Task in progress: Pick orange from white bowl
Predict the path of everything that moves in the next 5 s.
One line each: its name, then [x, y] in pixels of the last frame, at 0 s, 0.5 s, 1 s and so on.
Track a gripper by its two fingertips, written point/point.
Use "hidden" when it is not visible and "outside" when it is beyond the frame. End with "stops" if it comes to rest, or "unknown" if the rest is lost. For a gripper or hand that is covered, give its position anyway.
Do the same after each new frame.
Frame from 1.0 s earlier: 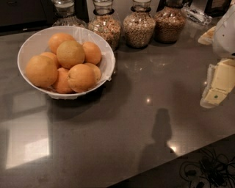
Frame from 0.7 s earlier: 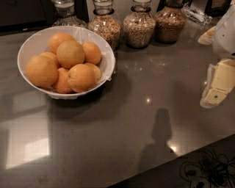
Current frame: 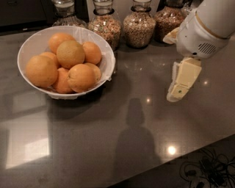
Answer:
robot gripper: [170, 99]/[164, 40] [155, 97]/[148, 39] [151, 98]/[146, 39] [141, 99]/[139, 41] [132, 101]/[133, 44] [114, 103]/[117, 52] [97, 106]/[102, 60] [88, 104]/[94, 61] [82, 102]/[87, 59] [79, 99]/[85, 61] [77, 96]/[82, 63]

